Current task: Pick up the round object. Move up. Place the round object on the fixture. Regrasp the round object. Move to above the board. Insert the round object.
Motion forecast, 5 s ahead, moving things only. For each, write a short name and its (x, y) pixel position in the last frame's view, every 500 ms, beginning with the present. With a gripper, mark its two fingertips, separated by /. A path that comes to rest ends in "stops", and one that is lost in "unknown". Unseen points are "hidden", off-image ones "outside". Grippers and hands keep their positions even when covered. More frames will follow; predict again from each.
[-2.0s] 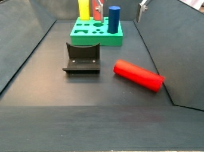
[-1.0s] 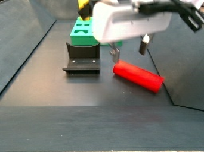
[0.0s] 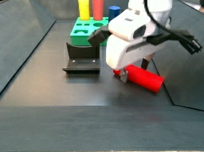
red cylinder: (139, 76) (139, 78) (140, 79) (141, 78) (143, 72) (145, 67) (147, 59) (149, 47) (153, 33) (143, 16) (128, 11)
gripper: (125, 79)/(142, 69) (126, 85)/(142, 75) (131, 83)/(138, 78) (131, 82)/(138, 78) (133, 79)/(140, 75) (134, 72)/(142, 67) (136, 62)/(144, 58) (138, 52)/(147, 48) (142, 39)/(151, 36) (131, 23)/(143, 21) (115, 9)/(129, 11)

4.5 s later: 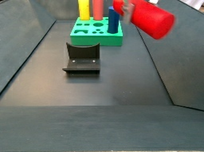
red cylinder: (143, 16) (128, 11) (114, 5) (103, 8) (93, 14) (86, 14) (84, 23) (84, 39) (83, 45) stops
gripper: (131, 23)/(143, 21) (115, 9)/(129, 11) (102, 2)/(117, 5) (94, 11)/(107, 13) (86, 14)/(98, 15) (79, 13)/(91, 14) (77, 19)/(88, 19) (77, 39)/(88, 38) (77, 49)/(87, 48) (71, 49)/(93, 48) (68, 35)/(92, 34)

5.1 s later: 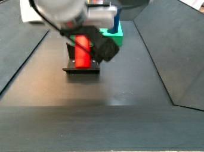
red cylinder: (82, 46) (82, 46) (82, 46) (82, 46) (82, 46) (82, 46) (82, 46) (82, 46) (82, 46) (82, 46) (82, 41)
gripper: (67, 31)/(92, 30) (64, 13)/(90, 12) outside outside outside outside outside outside (68, 11)/(94, 9) (70, 29)/(94, 28) (78, 38)/(88, 38)

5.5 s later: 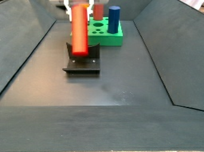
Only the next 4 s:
red cylinder: (80, 30) (84, 20) (89, 9) (92, 1) hidden hidden (101, 1) (100, 9) (97, 14)
gripper: (75, 24)/(86, 23) (73, 3)/(85, 3) outside outside outside outside outside outside (93, 2)/(100, 3)

